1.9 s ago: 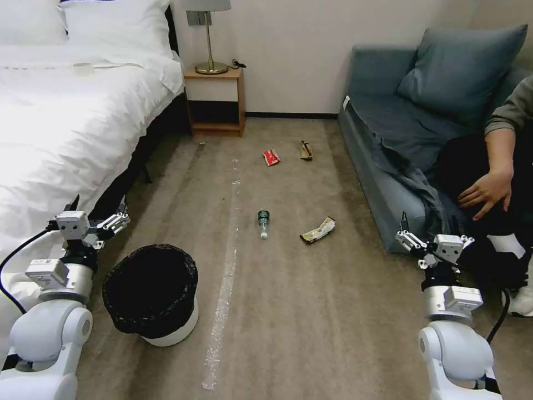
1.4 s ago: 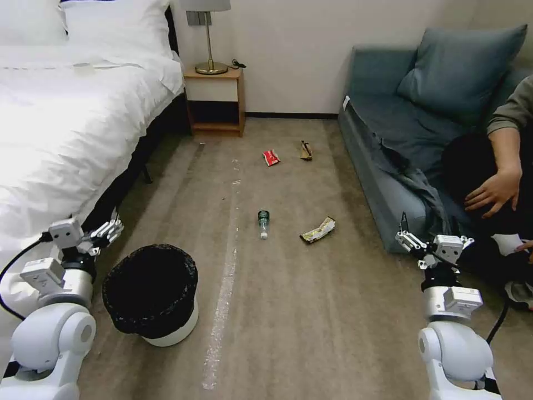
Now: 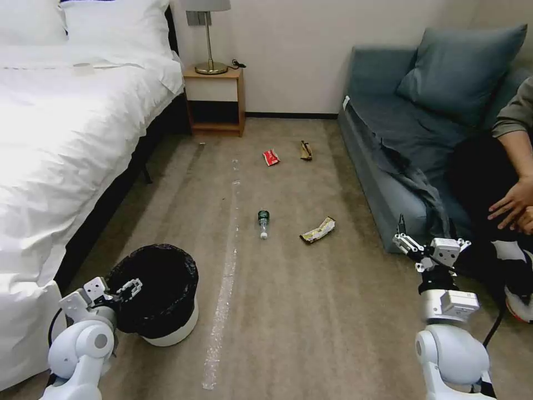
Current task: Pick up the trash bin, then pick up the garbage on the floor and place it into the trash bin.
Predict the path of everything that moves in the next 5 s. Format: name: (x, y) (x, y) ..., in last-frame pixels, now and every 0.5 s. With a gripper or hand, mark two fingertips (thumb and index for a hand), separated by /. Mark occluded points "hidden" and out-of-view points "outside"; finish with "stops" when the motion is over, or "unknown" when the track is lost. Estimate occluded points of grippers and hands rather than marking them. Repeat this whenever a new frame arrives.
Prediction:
white trash bin with black liner: (151, 295) (154, 293) (155, 281) (151, 249) (144, 230) (142, 232) stops
yellow and white snack wrapper: (318, 231) (318, 231) (318, 231) (318, 231) (318, 231) (318, 231) (319, 232) (319, 234) (320, 239) (322, 246) (324, 252)
clear plastic bottle with green label: (264, 223) (264, 223) (264, 223) (264, 223) (264, 223) (264, 224) (264, 225) (264, 226) (265, 231) (265, 237) (265, 244)
human hand on the left: (526, 218)/(499, 228) (527, 219)/(499, 230) (526, 219)/(501, 231) (525, 219)/(505, 232) (525, 219)/(506, 232) (527, 220)/(508, 234) (529, 221)/(510, 235) (531, 223)/(511, 237) (532, 229)/(518, 244) outside outside
robot's left gripper: (109, 298)/(139, 279) (116, 299)/(128, 291) (119, 294)/(121, 293) (108, 243)/(110, 242) (91, 227)/(93, 226) stops
robot's right gripper: (450, 220)/(402, 217) (449, 220)/(401, 216) (445, 220)/(398, 216) (437, 216)/(390, 214) (438, 214)/(390, 212) (430, 215)/(382, 216) stops

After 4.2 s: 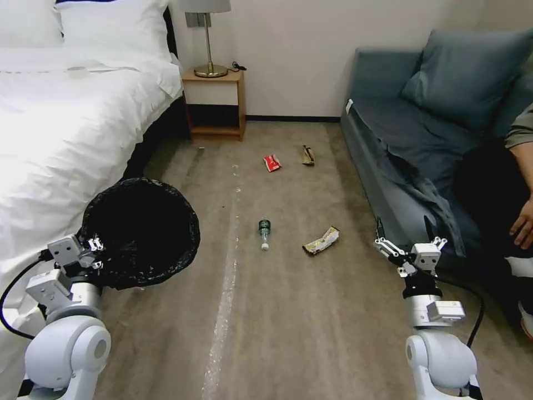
white trash bin with black liner: (141, 233) (141, 233) (141, 233) (139, 233) (138, 234) (140, 235) (141, 236) (145, 238) (151, 241) (165, 240) (172, 241)
yellow and white snack wrapper: (321, 242) (323, 248) (324, 255) (326, 264) (328, 273) (331, 282) (333, 293) (336, 303) (338, 312) stops
clear plastic bottle with green label: (265, 233) (265, 240) (265, 247) (265, 255) (265, 263) (265, 272) (265, 283) (265, 292) (266, 299) stops
robot's left gripper: (90, 231)/(92, 230) (90, 230)/(92, 229) (90, 230)/(93, 230) (88, 230)/(90, 229) (88, 231)/(91, 230) (89, 232)/(91, 231) (92, 234)/(94, 233) (92, 236)/(94, 236) (100, 241)/(102, 240) (118, 239)/(120, 238) (133, 241)/(135, 240)
robot's right gripper: (425, 218)/(379, 219) (426, 218)/(380, 219) (427, 218)/(381, 219) (420, 218)/(375, 220) (416, 219)/(372, 221) (416, 220)/(371, 221) (415, 221)/(370, 223) (411, 223)/(368, 226) (403, 233)/(363, 235) (388, 260)/(356, 255) (368, 300)/(341, 289)

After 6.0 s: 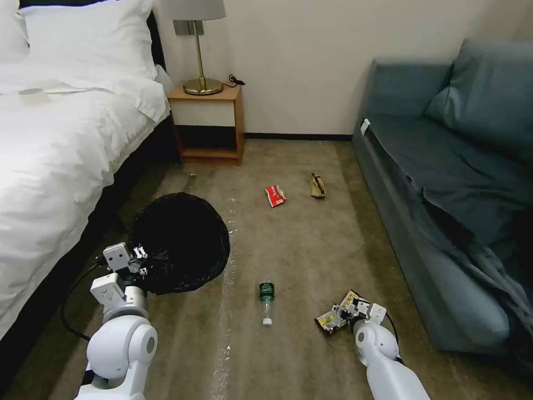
white trash bin with black liner: (180, 242) (179, 242) (179, 242) (182, 243) (191, 247) (202, 249) (212, 252) (211, 252) (207, 250) (202, 248) (201, 247)
yellow and white snack wrapper: (339, 313) (339, 312) (341, 310) (345, 303) (314, 230) (250, 212) (222, 227) (215, 257) (210, 273) stops
robot's left gripper: (134, 240)/(136, 240) (131, 239)/(133, 238) (132, 239)/(134, 239) (136, 242)/(138, 241) (150, 245)/(152, 244) (158, 245)/(160, 245) (174, 249)/(176, 249) (173, 248)/(175, 248) (163, 248)/(164, 247) (156, 242)/(158, 242) (158, 243)/(160, 243)
robot's right gripper: (359, 318)/(335, 305) (355, 315)/(337, 306) (349, 312)/(344, 309) (354, 295)/(354, 295) (332, 201)/(332, 201) (246, 198)/(246, 198) (227, 217)/(227, 218) (234, 217)/(217, 225) (279, 191)/(247, 199) (288, 242)/(261, 244) (280, 267)/(254, 272)

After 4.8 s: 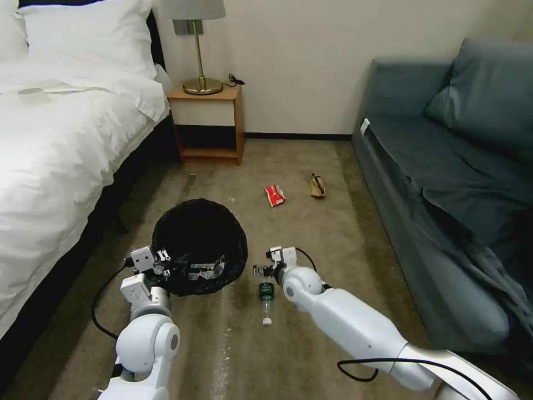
clear plastic bottle with green label: (266, 301) (266, 301) (266, 301) (266, 301) (266, 301) (267, 299) (271, 292) (286, 222) (259, 186) (235, 200) (214, 223)
robot's right gripper: (280, 260)/(255, 264) (277, 274)/(252, 280) (279, 287)/(254, 294) (279, 292)/(255, 300) (280, 296)/(256, 304) (274, 298)/(261, 302) (273, 296)/(267, 298) (290, 231)/(283, 231) (264, 185)/(256, 186) (219, 187)/(210, 190) (198, 224)/(189, 229)

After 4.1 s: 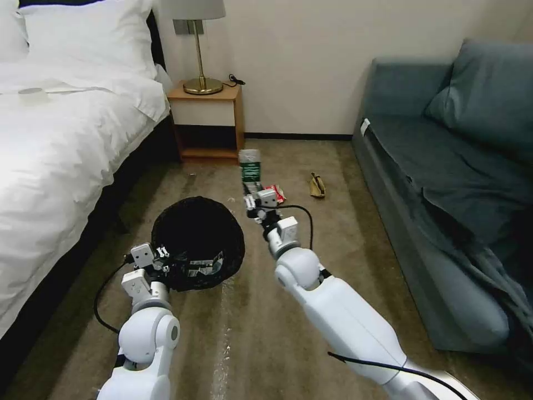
clear plastic bottle with green label: (252, 181) (231, 204) (210, 228) (189, 252) (203, 262) (207, 265) stops
robot's left gripper: (156, 241)/(158, 240) (161, 240)/(163, 239) (167, 240)/(169, 240) (164, 240)/(166, 240) (159, 241)/(161, 241) (150, 237)/(152, 236) stops
robot's right gripper: (255, 183)/(247, 185) (212, 193)/(203, 197) (197, 232)/(189, 238) (206, 232)/(180, 250) (257, 171)/(222, 184) (355, 200)/(319, 201) (384, 221)/(348, 218) (387, 228)/(351, 225) stops

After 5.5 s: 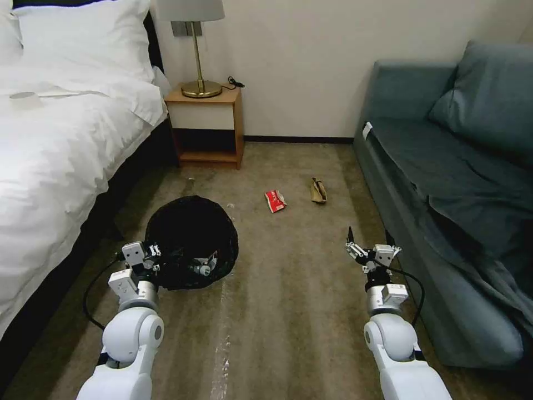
white trash bin with black liner: (192, 242) (192, 242) (190, 242) (189, 242) (189, 243) (186, 242) (184, 241) (184, 241) (184, 241) (182, 244) (180, 246)
robot's left gripper: (151, 238)/(152, 238) (150, 237)/(152, 237) (149, 237)/(151, 237) (148, 239)/(150, 238) (147, 239)/(149, 239) (143, 238)/(145, 237) (142, 237)/(144, 236) (142, 237)/(143, 236) (142, 237)/(144, 237) (141, 238)/(143, 237) (136, 243)/(138, 242)
robot's right gripper: (386, 232)/(350, 229) (385, 232)/(350, 229) (380, 237)/(345, 235) (380, 237)/(345, 235) (382, 235)/(347, 233) (380, 230)/(345, 229) (378, 228)/(343, 227) (377, 228)/(343, 228) (376, 229)/(342, 229) (363, 227)/(330, 230) (328, 225)/(301, 227)

